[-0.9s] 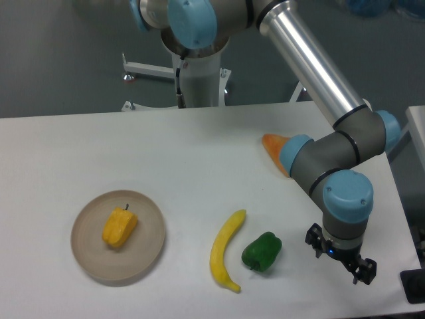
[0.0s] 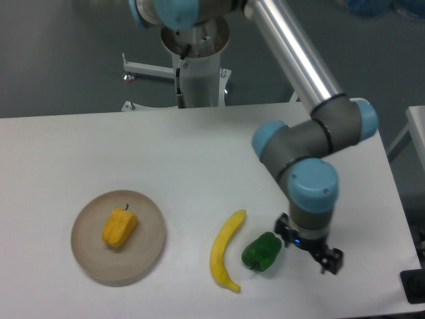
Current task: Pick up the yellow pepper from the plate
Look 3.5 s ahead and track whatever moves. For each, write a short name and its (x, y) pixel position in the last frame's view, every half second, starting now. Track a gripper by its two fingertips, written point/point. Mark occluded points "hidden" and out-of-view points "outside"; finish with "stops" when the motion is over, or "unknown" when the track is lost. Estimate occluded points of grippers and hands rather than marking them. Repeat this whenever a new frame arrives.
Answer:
black robot gripper: (287, 246)/(323, 272) (198, 214)/(236, 235) (127, 206)/(165, 222) (108, 204)/(144, 220) (103, 206)/(137, 222) (100, 208)/(131, 224) (109, 213)/(128, 224) (114, 213)/(134, 225)

